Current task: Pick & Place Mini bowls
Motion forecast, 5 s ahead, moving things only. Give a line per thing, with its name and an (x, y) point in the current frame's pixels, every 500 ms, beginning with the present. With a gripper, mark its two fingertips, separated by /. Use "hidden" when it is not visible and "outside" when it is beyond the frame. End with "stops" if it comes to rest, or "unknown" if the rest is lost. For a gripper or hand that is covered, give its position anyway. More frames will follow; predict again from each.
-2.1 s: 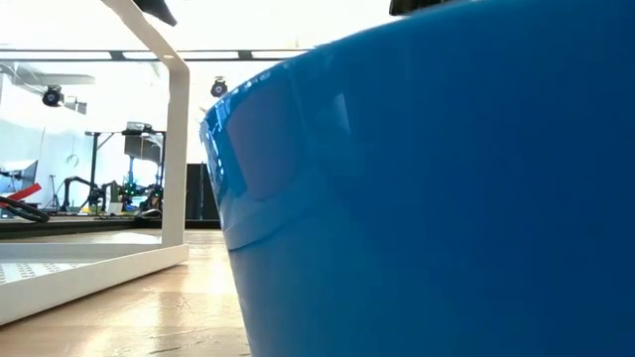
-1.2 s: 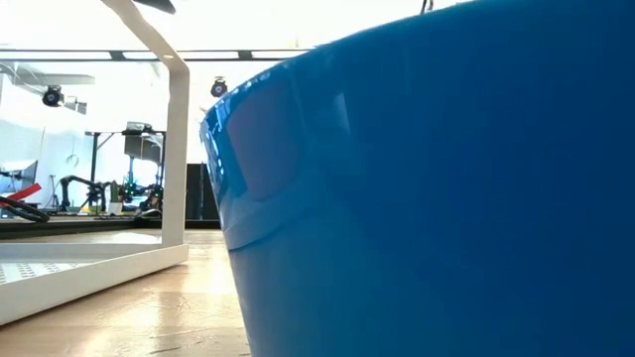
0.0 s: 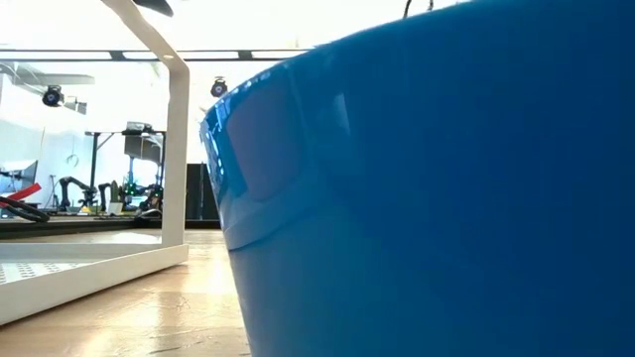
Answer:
robot's left gripper: (173, 15)/(173, 15) (172, 16)/(172, 16) (171, 17)/(171, 17) (171, 17)/(171, 17) (171, 17)/(171, 17) (171, 17)/(171, 17) (171, 17)/(171, 17) (172, 20)/(172, 20) (187, 22)/(188, 21) (215, 68)/(220, 65) (230, 128)/(239, 124)
robot's right gripper: (402, 230)/(402, 230) (372, 224)/(372, 225) (415, 209)/(415, 209) (397, 213)/(397, 213) (373, 210)/(373, 210) (369, 217)/(369, 217) (337, 210)/(337, 210) (329, 171)/(329, 171) (346, 95)/(346, 95) (365, 60)/(365, 60) (367, 58)/(367, 58)

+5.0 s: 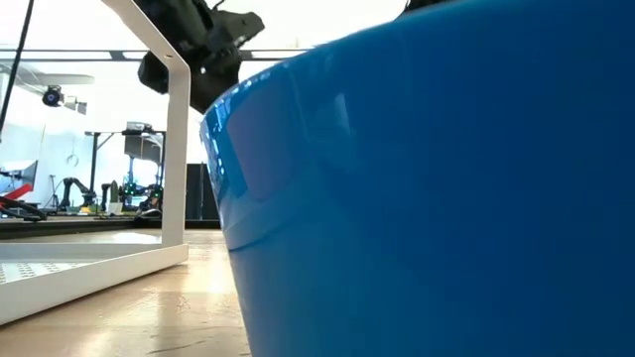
orange mini bowl: hidden hidden hidden hidden hidden hidden hidden (154, 118) (65, 80) (21, 41) hidden
robot's left gripper: (230, 128)/(239, 124) (230, 161)/(240, 160) (235, 176)/(246, 175) (236, 195)/(246, 196) (236, 211)/(247, 212) (242, 216)/(243, 216) (230, 161)/(230, 161) (170, 112)/(170, 112) (107, 97)/(107, 97) (59, 27)/(59, 27) outside

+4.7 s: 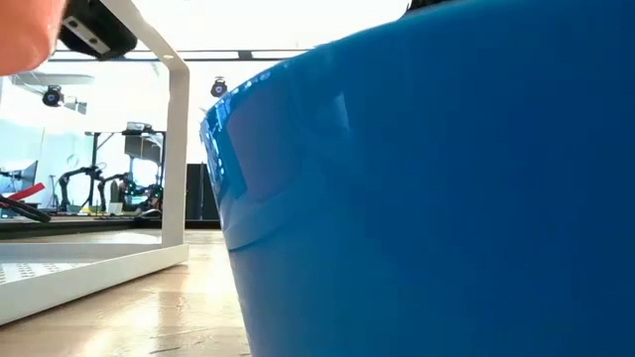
robot's left gripper: (42, 49)/(42, 49) outside outside outside outside outside outside outside outside outside outside
robot's right gripper: (368, 61)/(368, 61) (376, 46)/(376, 46) (378, 43)/(378, 43) (377, 43)/(377, 43) (377, 42)/(377, 42) (377, 42)/(377, 42) (377, 42)/(377, 42) (376, 42)/(376, 42) (376, 42)/(376, 42) (376, 42)/(376, 42) (374, 37)/(374, 37)

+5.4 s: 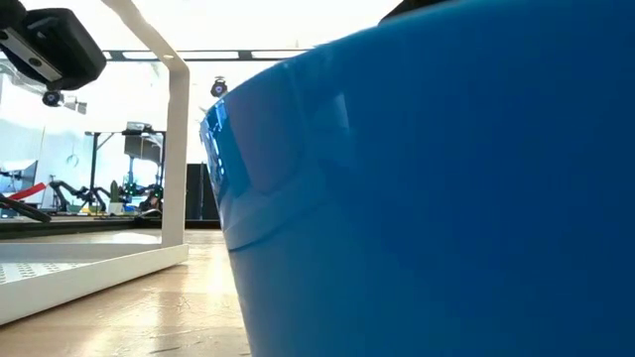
robot's left gripper: outside outside outside outside outside outside (179, 30)/(179, 30) (186, 55)/(186, 55) (182, 77)/(182, 77) (188, 57)/(188, 57) (193, 39)/(193, 39)
robot's right gripper: (374, 37)/(374, 37) (374, 37)/(374, 37) (373, 38)/(373, 38) (373, 38)/(373, 38) (373, 38)/(373, 38) (374, 39)/(374, 39) (406, 64)/(406, 64) (416, 103)/(416, 103) (432, 114)/(432, 114) (478, 141)/(481, 144) (510, 170)/(525, 172)

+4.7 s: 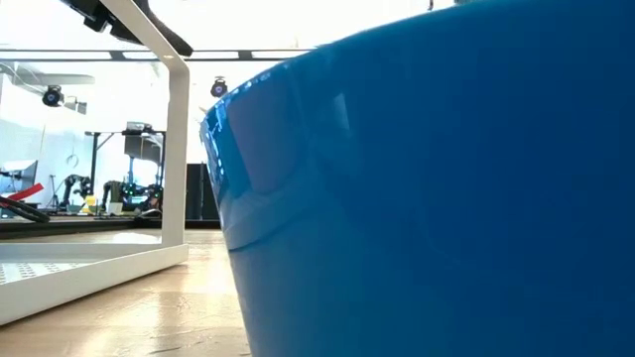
robot's left gripper: (190, 50)/(190, 50) (194, 35)/(194, 35) (194, 35)/(194, 35) (193, 35)/(193, 35) (193, 36)/(193, 36) (193, 36)/(193, 36) (194, 35)/(194, 35) (188, 28)/(188, 28) (182, 21)/(182, 21) stops
robot's right gripper: (481, 151)/(490, 154) (533, 186)/(549, 187) (544, 201)/(562, 201) (554, 236)/(568, 232) (563, 248)/(563, 248) (455, 193)/(455, 193) (333, 175)/(333, 175) (268, 182)/(268, 182) (279, 206)/(279, 206) (284, 213)/(284, 213) (277, 215)/(282, 214)

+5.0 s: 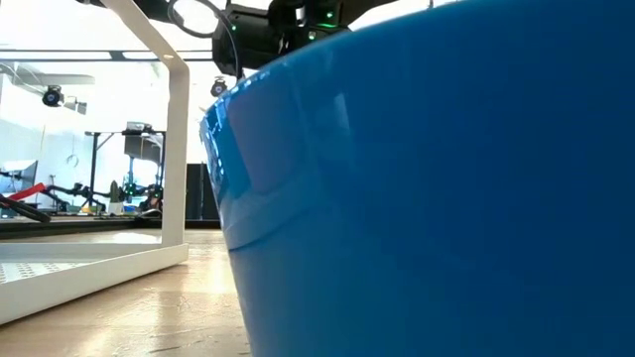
robot's left gripper: (182, 21)/(182, 21) (182, 21)/(182, 21) (204, 33)/(204, 33) (241, 65)/(241, 65) (249, 104)/(251, 101) (254, 154)/(259, 151) (257, 184)/(263, 182) (255, 198)/(261, 198) (256, 210)/(262, 210) (260, 219)/(262, 220) (247, 179)/(247, 179)
robot's right gripper: (277, 215)/(282, 214) (288, 157)/(292, 158) (323, 44)/(324, 49) (372, 22)/(370, 27) (391, 9)/(389, 13) stops

